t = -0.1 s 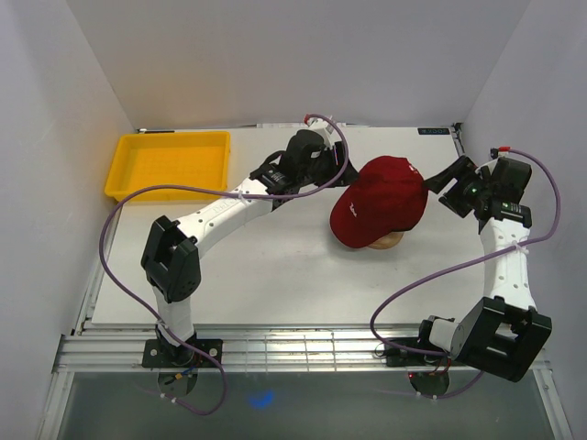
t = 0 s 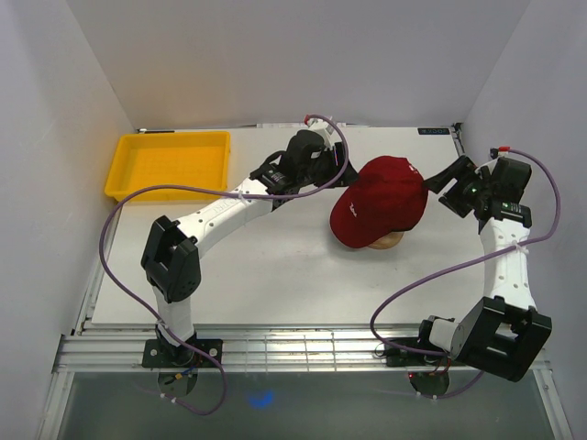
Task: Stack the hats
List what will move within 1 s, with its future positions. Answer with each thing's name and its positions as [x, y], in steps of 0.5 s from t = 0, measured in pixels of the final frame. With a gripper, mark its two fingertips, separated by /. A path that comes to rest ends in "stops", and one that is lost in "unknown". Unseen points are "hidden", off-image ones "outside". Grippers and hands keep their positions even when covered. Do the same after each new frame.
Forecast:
robot's left gripper: [342, 176]/[357, 176] [339, 175]/[355, 175] [310, 164]/[329, 167]
robot's right gripper: [424, 182]/[440, 197] [424, 186]/[440, 202] [427, 158]/[447, 173]

